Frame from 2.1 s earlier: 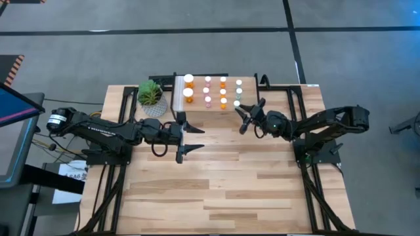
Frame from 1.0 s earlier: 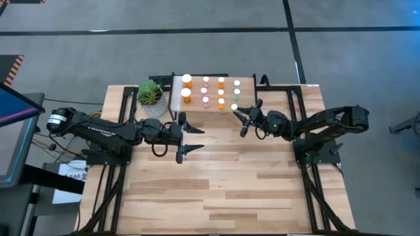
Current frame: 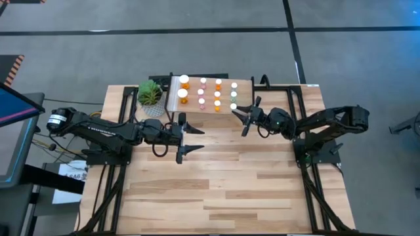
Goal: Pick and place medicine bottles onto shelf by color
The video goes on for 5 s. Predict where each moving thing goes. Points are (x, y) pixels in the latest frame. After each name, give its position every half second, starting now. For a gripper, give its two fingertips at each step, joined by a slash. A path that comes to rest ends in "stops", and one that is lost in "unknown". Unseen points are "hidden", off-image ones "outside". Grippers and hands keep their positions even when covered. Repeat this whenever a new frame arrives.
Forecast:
green medicine bottle with white cap: (233, 108) (235, 108) (237, 108) (240, 109) (243, 117) (246, 124) (249, 127) (250, 129) (249, 125) (248, 122) (245, 118)
robot's left gripper: (205, 134)/(204, 146) (204, 132)/(204, 144) (204, 133)/(204, 144) (203, 130)/(204, 142) (216, 129)/(217, 141) (228, 126)/(230, 137) (219, 121)/(222, 133) (204, 117)/(208, 128) stops
robot's right gripper: (232, 112)/(233, 108) (233, 112)/(234, 108) (236, 111)/(236, 107) (240, 112)/(240, 108) (242, 127)/(242, 122) (246, 126)/(247, 122) (249, 130)/(251, 126) (246, 132)/(249, 129) (240, 128)/(244, 126) (241, 122)/(245, 120) (249, 122)/(253, 120)

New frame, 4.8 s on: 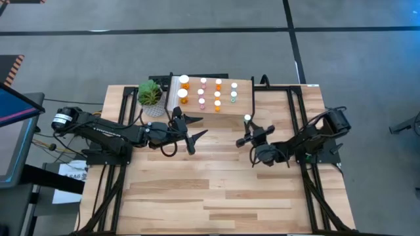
green medicine bottle with white cap: (247, 121) (243, 115) (240, 110) (235, 108) stops
robot's left gripper: (203, 119)/(208, 130) (203, 119)/(208, 130) (203, 120)/(208, 131) (203, 120)/(208, 131) (203, 120)/(208, 131) (203, 120)/(208, 131) (203, 120)/(208, 131) (203, 121)/(208, 132) (202, 122)/(206, 133) (185, 125)/(187, 138) (168, 127)/(168, 135)
robot's right gripper: (243, 122)/(247, 120) (242, 121)/(246, 119) (237, 112)/(240, 110) (235, 109)/(238, 107) (231, 109)/(235, 106) (232, 108)/(236, 106) (230, 110)/(236, 106) (231, 115)/(238, 110) (232, 126)/(238, 119) (251, 148)/(251, 142) (278, 143)/(278, 143)

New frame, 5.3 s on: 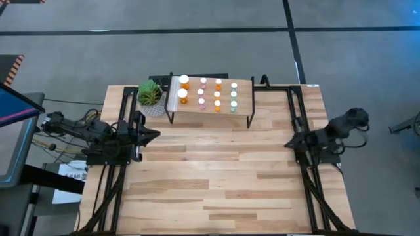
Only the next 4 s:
robot's left gripper: (161, 133)/(161, 134) (159, 143)/(159, 143) (162, 150)/(162, 150) (160, 163)/(160, 163) (158, 166)/(158, 166) (163, 156)/(163, 156) stops
robot's right gripper: (285, 147)/(284, 146) (274, 157)/(274, 156) (270, 158)/(269, 157) (267, 155)/(267, 154) stops

